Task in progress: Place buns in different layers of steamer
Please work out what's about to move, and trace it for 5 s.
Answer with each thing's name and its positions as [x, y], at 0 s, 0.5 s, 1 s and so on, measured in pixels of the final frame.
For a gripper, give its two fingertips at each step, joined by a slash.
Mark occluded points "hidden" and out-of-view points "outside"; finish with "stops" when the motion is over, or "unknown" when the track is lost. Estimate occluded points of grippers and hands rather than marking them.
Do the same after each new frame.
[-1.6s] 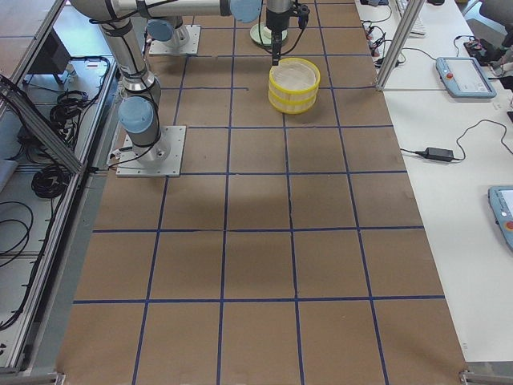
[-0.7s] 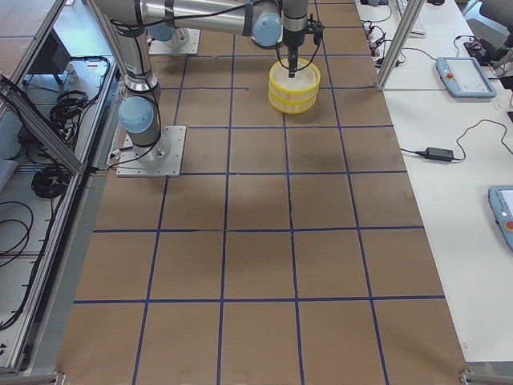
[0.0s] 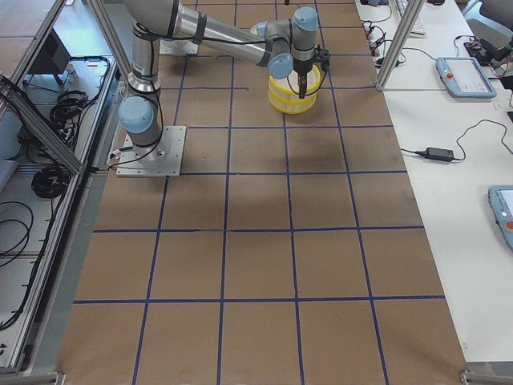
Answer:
yellow steamer layer with cloth liner: [294, 79] [293, 79] [293, 78] [292, 77] [288, 71] [285, 66] [282, 61] [283, 61] [284, 61] [286, 67] [288, 74]
robot's left gripper: outside/[286, 5] [282, 9]/[283, 18] [280, 13]/[280, 22] [280, 13]/[280, 22] [280, 13]/[280, 22] [279, 14]/[279, 23] [273, 22]/[272, 30] [267, 29]/[266, 36] [265, 33]/[265, 35] [276, 27]/[276, 28] [285, 38]/[285, 38]
robot's right gripper: [300, 81]/[301, 97] [297, 83]/[299, 98] [296, 85]/[297, 98] [293, 93]/[294, 96] [296, 94]/[296, 95] [296, 87]/[297, 89] [284, 78]/[285, 80] [279, 74]/[279, 76] [283, 78]/[283, 80] [284, 87]/[284, 88] [284, 97]/[284, 99]

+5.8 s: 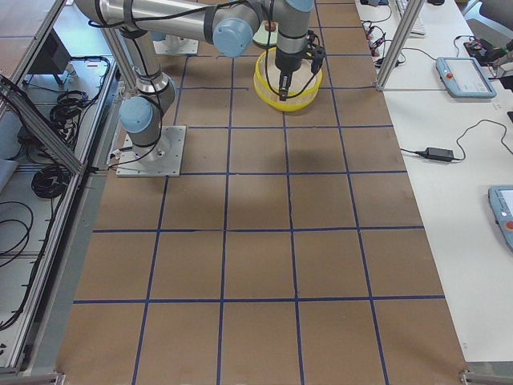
yellow steamer layer with cloth liner: [288, 77] [288, 73] [290, 68] [293, 64] [293, 67] [293, 73] [292, 77] stops
robot's left gripper: [287, 71]/[291, 74] [289, 54]/[295, 61] [292, 25]/[297, 33] [281, 15]/[283, 23] [275, 17]/[274, 25] [274, 18]/[271, 26] [275, 20]/[271, 28] [272, 22]/[268, 29] [270, 24]/[267, 29] [270, 24]/[269, 26] [275, 20]/[274, 21]
robot's right gripper: [283, 98]/[283, 100] [283, 96]/[283, 98] [283, 75]/[283, 77] [288, 73]/[288, 74] [288, 83]/[288, 84] [289, 87]/[288, 88] [288, 89]/[288, 90] stops

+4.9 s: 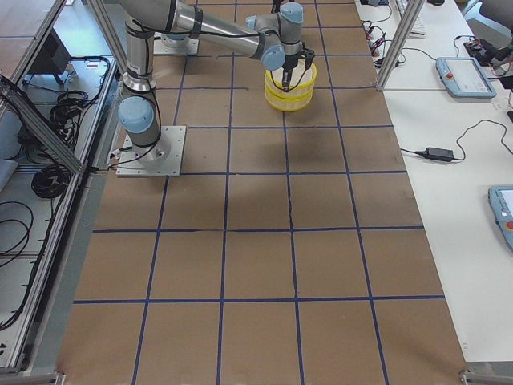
robot's left gripper: [273, 21]/[273, 22] [277, 15]/[277, 16] [278, 13]/[278, 13] [278, 13]/[278, 14] [278, 12]/[278, 12] [282, 10]/[282, 11] [283, 26]/[283, 27] [283, 46]/[284, 47] [290, 59]/[291, 60] [290, 56]/[295, 60] [290, 52]/[296, 56]
robot's right gripper: [286, 90]/[286, 91] [285, 90]/[285, 91] [287, 90]/[287, 91] [286, 92]/[286, 93] [286, 92]/[285, 94] [293, 80]/[291, 93] [295, 76]/[293, 92] [288, 84]/[285, 102] [284, 77]/[282, 95] [285, 67]/[284, 86] [286, 64]/[285, 82]

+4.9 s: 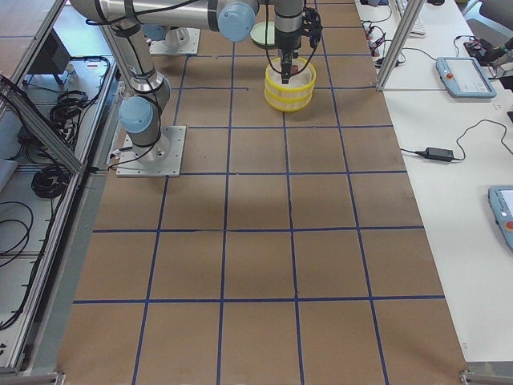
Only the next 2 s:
robot's left gripper: [290, 53]/[295, 58] [289, 39]/[295, 45] outside/[283, 6] outside outside
robot's right gripper: [286, 64]/[285, 83] [286, 60]/[285, 78] [285, 49]/[285, 66] stops

